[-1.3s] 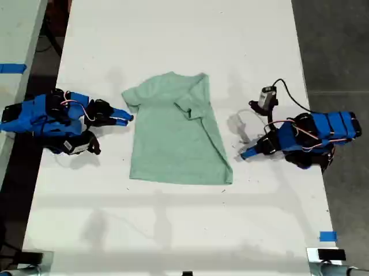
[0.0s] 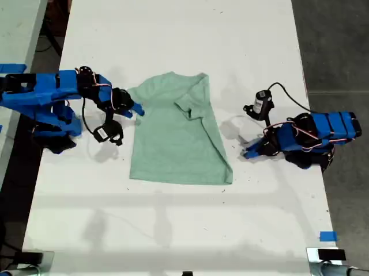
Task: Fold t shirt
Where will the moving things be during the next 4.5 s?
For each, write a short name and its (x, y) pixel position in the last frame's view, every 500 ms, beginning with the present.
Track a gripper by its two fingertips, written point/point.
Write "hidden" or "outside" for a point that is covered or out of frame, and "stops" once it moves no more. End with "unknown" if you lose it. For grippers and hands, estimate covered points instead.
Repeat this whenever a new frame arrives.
robot's left gripper: (134, 117)/(140, 116) (124, 104)/(135, 102) (126, 103)/(130, 102) (125, 105)/(125, 105) (141, 92)/(142, 92) (168, 99)/(168, 99) (170, 111)/(179, 113) (147, 87)/(158, 86) (114, 105)/(121, 102) (123, 129)/(124, 128)

